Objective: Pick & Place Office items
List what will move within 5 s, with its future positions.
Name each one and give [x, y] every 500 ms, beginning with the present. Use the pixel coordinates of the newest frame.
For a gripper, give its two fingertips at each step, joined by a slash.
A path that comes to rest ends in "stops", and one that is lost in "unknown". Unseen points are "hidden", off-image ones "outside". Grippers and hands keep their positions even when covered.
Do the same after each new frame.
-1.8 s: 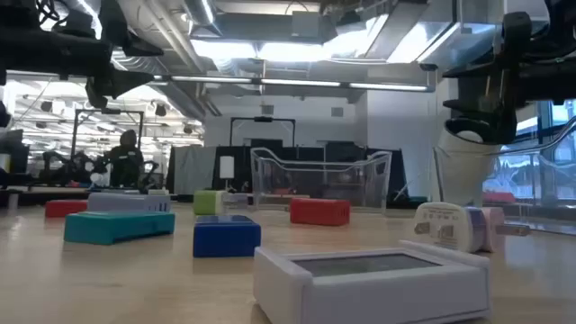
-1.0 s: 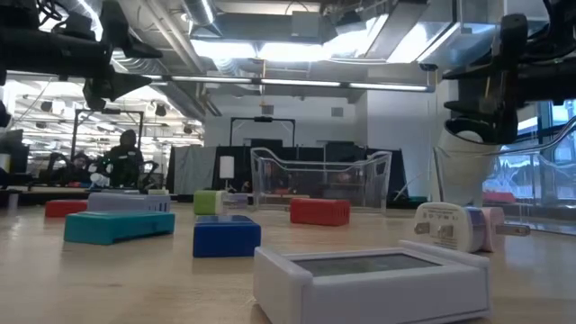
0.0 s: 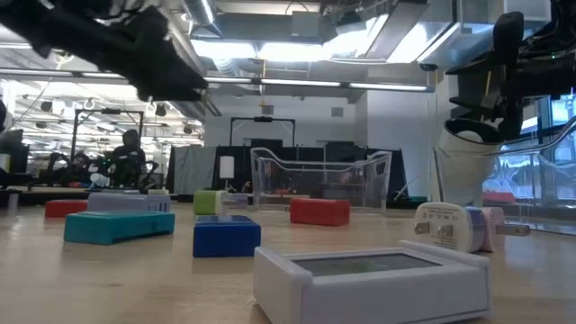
green and white wall charger: [210, 202] [210, 202] [203, 202] [198, 202] [211, 195] [285, 98] [338, 29] [318, 85] [308, 124] [305, 152] [302, 180]
robot's left gripper: [204, 99]/[211, 87] [237, 141]/[235, 133] [238, 182]/[229, 183] [222, 211]/[210, 217] [219, 213]/[213, 216] [315, 99]/[317, 96] [331, 24]/[338, 21] [317, 70]/[327, 60] [308, 151]/[320, 146] [310, 156]/[320, 154] [311, 157]/[321, 157]
robot's right gripper: [447, 72]/[451, 98] [447, 73]/[451, 98] [447, 74]/[450, 100] [447, 74]/[450, 100] [446, 77]/[450, 103] [446, 78]/[450, 103] [446, 81]/[450, 106] [446, 81]/[450, 106] [444, 76]/[446, 103] [445, 81]/[449, 107] [453, 90]/[462, 113]

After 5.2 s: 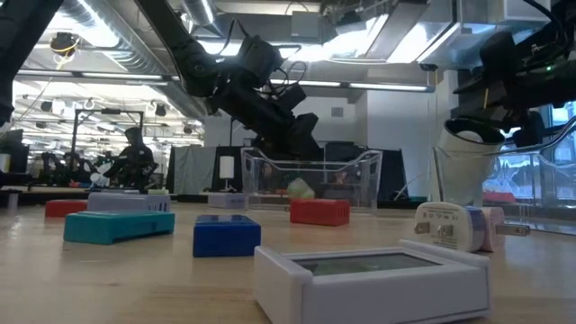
green and white wall charger: [158, 197] [158, 197] [158, 197] [161, 195] [173, 182] [185, 170] [192, 162] hidden hidden hidden [301, 94]
robot's left gripper: [312, 157]/[323, 157] [290, 95]/[304, 94] [206, 129]/[218, 126] [170, 175]/[179, 176] [152, 207]/[158, 211] [163, 200]/[166, 202] [236, 128]/[240, 124] outside outside outside [307, 100]/[314, 96]
robot's right gripper: [455, 92]/[465, 114] [456, 92]/[466, 114] [460, 99]/[472, 119] [459, 101]/[472, 121] [458, 100]/[471, 120] [459, 100]/[471, 120] [459, 100]/[472, 121] [463, 102]/[477, 122] [464, 101]/[477, 122] [457, 96]/[465, 121] [455, 94]/[463, 119]

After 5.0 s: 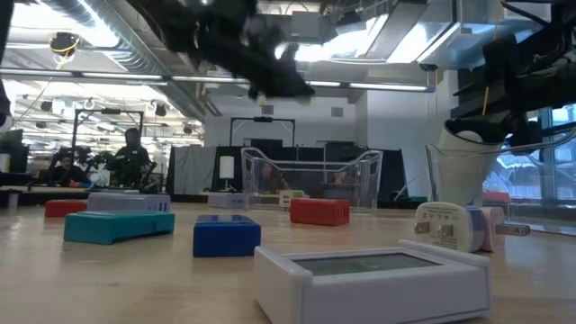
green and white wall charger: [301, 94] [291, 149] [286, 159] [285, 161] [281, 166] [263, 185] [256, 198] stops
robot's left gripper: [307, 100]/[314, 96] [293, 157]/[300, 155] [291, 160]/[297, 161] [292, 161]/[298, 162] [286, 169]/[291, 171] [291, 160]/[298, 162] [227, 112]/[241, 114] [138, 155]/[161, 159] [107, 182]/[135, 186] [120, 182]/[147, 184] [113, 179]/[141, 183]

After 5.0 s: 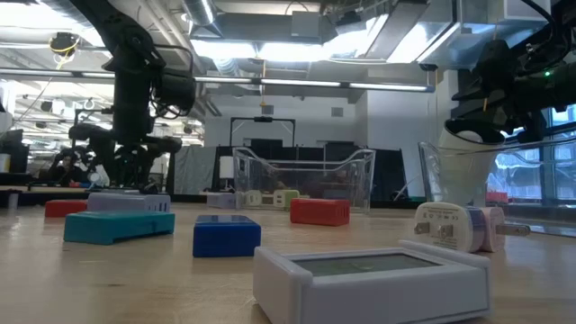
lavender USB charger: [121, 196] [121, 196] [121, 196] [122, 195] [170, 141] [217, 80] hidden [295, 12] [302, 39] [308, 97] [311, 136]
robot's left gripper: [113, 179]/[141, 183] [108, 179]/[142, 186] [102, 197]/[137, 206] [109, 201]/[130, 206] [163, 156]/[180, 156] [247, 33]/[250, 15] [273, 3]/outside [302, 17]/outside [306, 48]/[316, 29] [308, 105]/[322, 92] [307, 144]/[323, 138]

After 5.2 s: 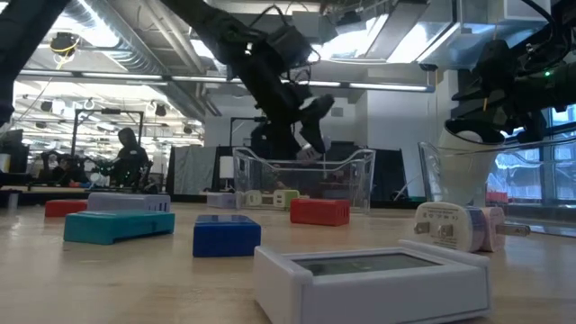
green and white wall charger: [286, 200] [286, 200] [286, 200] [270, 199] [270, 199] [272, 199] [281, 200] [287, 200] stops
green and white wall charger: [256, 198] [256, 198] [256, 198] [256, 198] [256, 198] [258, 198] [267, 198] [272, 198] stops
lavender USB charger: [312, 151] [301, 176] [304, 184] [311, 201] [311, 201] [313, 201] [323, 201] [328, 202] stops
clear plastic bin: [304, 180] [304, 180] [304, 180] [304, 180] [304, 180] [306, 180] [314, 181] [320, 181] stops
robot's left gripper: [305, 158]/[322, 154] [297, 181]/[315, 177] [297, 181]/[317, 176] [303, 169]/[325, 161] [290, 95]/[303, 91] [222, 126]/[222, 130] [241, 146]/[244, 153] [242, 146]/[239, 156] [233, 173]/[220, 179] [236, 184]/[223, 191] [239, 183]/[228, 190]

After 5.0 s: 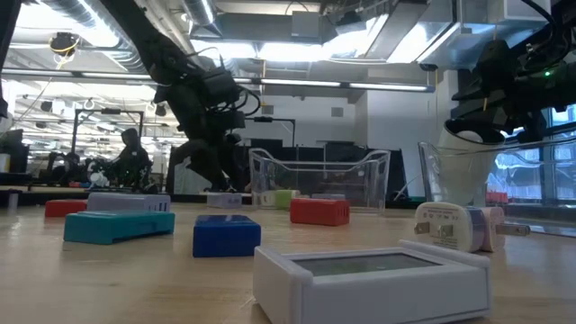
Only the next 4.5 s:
lavender USB charger: [224, 201] [224, 201] [224, 201] [224, 201] [224, 201] [223, 201] [220, 200] [225, 142] [257, 86] [287, 50]
robot's left gripper: [239, 183]/[228, 190] [238, 184]/[224, 192] [242, 178]/[234, 186] [242, 180]/[231, 190] [235, 193]/[221, 202] [232, 201]/[221, 208] [226, 202]/[222, 206] [230, 142]/[234, 145] [270, 68]/[277, 60] [290, 52]/[297, 43]

